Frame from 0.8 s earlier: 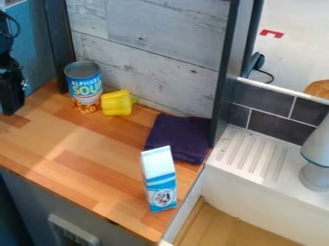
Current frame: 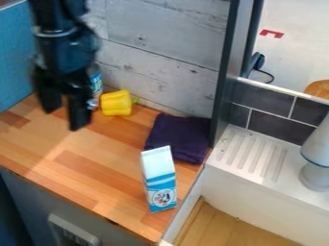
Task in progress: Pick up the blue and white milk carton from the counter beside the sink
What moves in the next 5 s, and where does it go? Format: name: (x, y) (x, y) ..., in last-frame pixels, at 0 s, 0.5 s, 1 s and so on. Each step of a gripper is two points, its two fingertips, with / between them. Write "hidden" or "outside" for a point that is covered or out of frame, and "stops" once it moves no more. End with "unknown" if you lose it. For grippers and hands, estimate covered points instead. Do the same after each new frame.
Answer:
blue and white milk carton: (159, 180) (159, 180) (159, 180) (160, 180) (160, 179) (137, 153) (92, 121) (57, 113) (36, 113) (20, 114) (23, 115)
black robot gripper: (51, 111)/(79, 128) (95, 114)/(118, 138) (133, 138)/(153, 165) (147, 154)/(164, 176) (155, 162)/(171, 181) (129, 135)/(146, 153) (83, 103)/(99, 118) (48, 97)/(65, 111) (28, 99)/(44, 112) (11, 99)/(29, 113) (9, 96)/(32, 111)

